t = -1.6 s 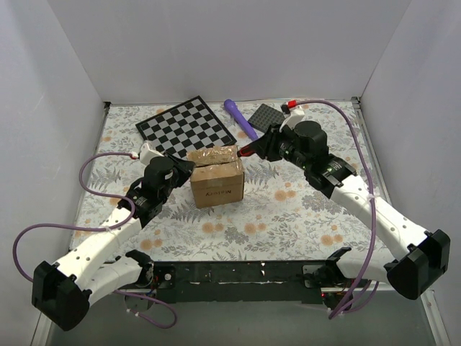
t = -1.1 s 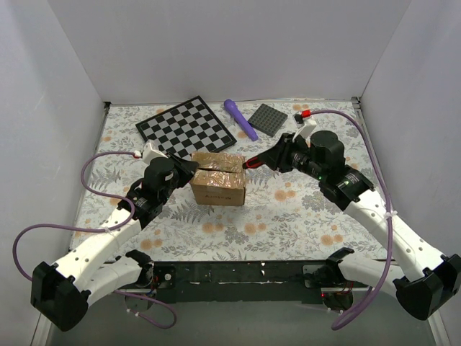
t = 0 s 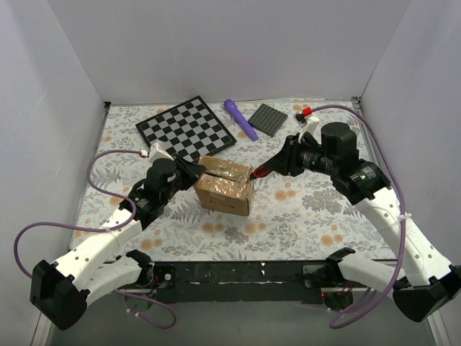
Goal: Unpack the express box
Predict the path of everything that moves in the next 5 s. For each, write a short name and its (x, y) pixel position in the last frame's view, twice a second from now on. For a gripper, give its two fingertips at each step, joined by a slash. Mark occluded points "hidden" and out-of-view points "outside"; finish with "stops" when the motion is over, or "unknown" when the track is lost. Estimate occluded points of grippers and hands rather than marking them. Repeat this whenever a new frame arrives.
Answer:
taped cardboard box: (224, 185) (223, 181) (221, 176) (221, 176) (222, 177) (226, 184) (221, 188) stops
red and black utility knife: (265, 169) (274, 161) (282, 152) (260, 138) (258, 148) (260, 168) (263, 185) (265, 161) (253, 143) (248, 147) (259, 157)
robot's left gripper: (199, 168)/(201, 165) (191, 165)/(194, 161) (179, 148)/(191, 134) (181, 184)/(182, 183) (190, 196)/(194, 191) (193, 187)/(200, 181) (204, 161)/(212, 154) (169, 170)/(177, 161) (180, 212)/(187, 203) (194, 209)/(200, 201) (177, 186)/(182, 179)
robot's right gripper: (266, 164)/(269, 163) (275, 173)/(278, 173) (284, 148)/(288, 148) (259, 133)/(263, 133) (245, 145)/(248, 144) (254, 167)/(258, 165) (257, 186)/(261, 184) (271, 169)/(275, 169) (247, 129)/(251, 128) (242, 152)/(245, 150) (257, 154)/(260, 153)

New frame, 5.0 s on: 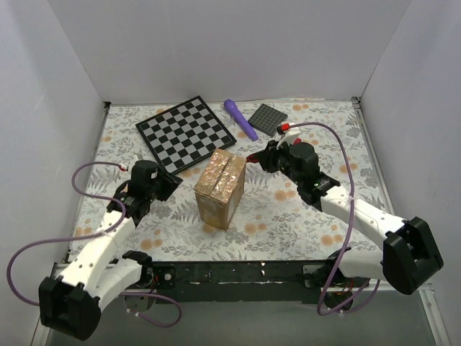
taped cardboard box: (220, 189) (221, 189) (222, 189) (225, 184) (225, 180) (219, 182) (216, 183) (217, 183) (217, 183) (219, 184) (220, 185)
red and black utility knife: (259, 157) (257, 157) (256, 157) (262, 163) (267, 168) (263, 166) (262, 171) (262, 181) (262, 191) (266, 185) (271, 172)
robot's left gripper: (177, 186)/(181, 180) (195, 213)/(196, 212) (209, 217)/(210, 216) (210, 203)/(211, 202) (189, 182)/(193, 179) (169, 173)/(178, 166) (170, 180)/(179, 173) (159, 139)/(178, 123) (191, 160)/(203, 154) (197, 162)/(202, 160) (196, 164)/(200, 160)
robot's right gripper: (257, 153)/(261, 152) (245, 141)/(249, 140) (240, 154)/(243, 152) (258, 159)/(261, 158) (258, 177)/(261, 175) (268, 173)/(272, 172) (256, 165)/(260, 164) (267, 170)/(271, 169) (262, 185)/(266, 185) (266, 184)/(269, 184) (276, 166)/(279, 167)

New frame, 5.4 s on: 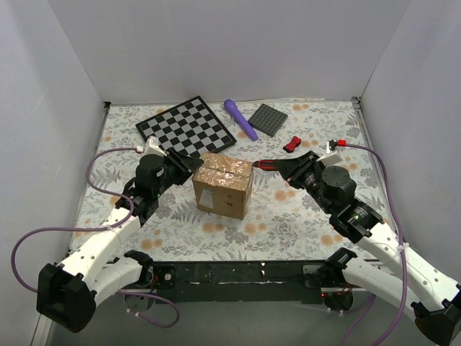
red and black utility knife: (271, 165) (272, 170) (272, 171) (272, 167) (272, 166) (272, 167) (272, 167) (272, 167) (272, 168) (270, 168) (265, 174)
robot's left gripper: (198, 164)/(202, 160) (198, 169)/(201, 164) (197, 171)/(200, 167) (198, 170)/(200, 166) (198, 170)/(200, 166) (198, 170)/(200, 166) (198, 170)/(200, 167) (198, 170)/(199, 167) (198, 170)/(199, 167) (197, 170)/(198, 167) (194, 169)/(195, 166)
robot's right gripper: (276, 161)/(278, 162) (277, 165)/(280, 167) (277, 166)/(279, 168) (278, 162)/(280, 164) (277, 161)/(280, 163) (277, 161)/(280, 163) (276, 163)/(279, 165) (277, 163)/(280, 164) (277, 163)/(279, 164) (273, 163)/(276, 165) (268, 171)/(270, 172)

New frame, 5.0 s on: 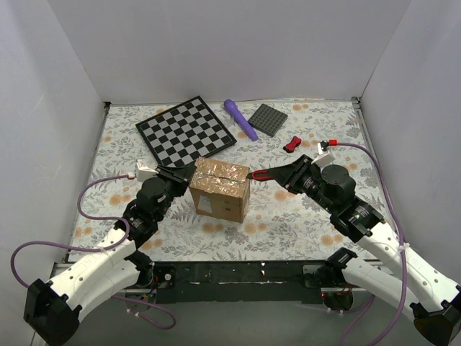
red and black utility knife: (265, 174) (266, 176) (266, 178) (267, 181) (269, 185) (271, 189) (270, 186) (267, 182) (262, 179) (266, 183) (264, 187)
robot's right gripper: (268, 171)/(270, 172) (267, 175)/(269, 176) (264, 173)/(265, 175) (273, 177)/(275, 178) (282, 180)/(284, 181) (276, 184)/(278, 185) (276, 182)/(278, 183) (272, 177)/(274, 179) (268, 176)/(270, 178) (271, 179)/(273, 181) (270, 183)/(272, 184)

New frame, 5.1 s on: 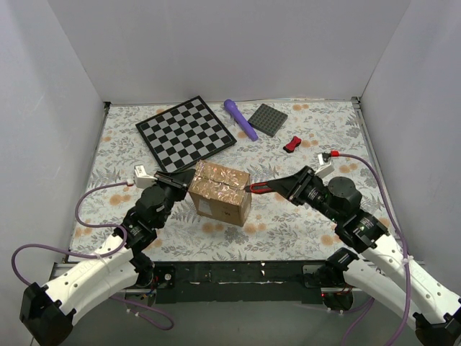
taped cardboard box: (220, 193) (222, 195) (225, 193) (224, 194) (225, 193) (232, 188) (234, 190) stops
red and black utility knife: (263, 187) (265, 191) (273, 177) (283, 164) (267, 170) (265, 184) (262, 195) (266, 185) (259, 181) (241, 198) (241, 201)
robot's left gripper: (193, 172)/(194, 170) (192, 173)/(194, 168) (175, 163)/(183, 145) (181, 187)/(182, 186) (197, 199)/(199, 197) (208, 197)/(214, 194) (211, 193)/(220, 189) (182, 164)/(200, 151) (213, 162)/(226, 158) (220, 172)/(227, 171) (221, 174)/(225, 173)
robot's right gripper: (267, 183)/(269, 184) (270, 186)/(272, 187) (281, 167)/(283, 166) (285, 161)/(290, 162) (263, 164)/(267, 163) (256, 182)/(259, 180) (255, 192)/(259, 190) (273, 173)/(277, 171) (251, 180)/(255, 175) (231, 198)/(233, 192) (231, 202)/(232, 196)

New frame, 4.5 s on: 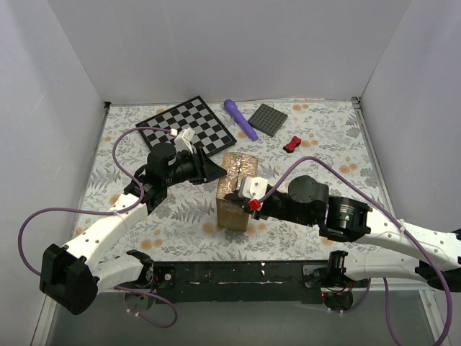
red and black utility knife: (240, 199) (241, 201) (242, 202) (242, 204) (243, 204) stops
robot's right gripper: (231, 199)/(232, 193) (231, 202)/(232, 196) (232, 204)/(233, 198) (231, 205)/(232, 199) (232, 205)/(234, 199) stops

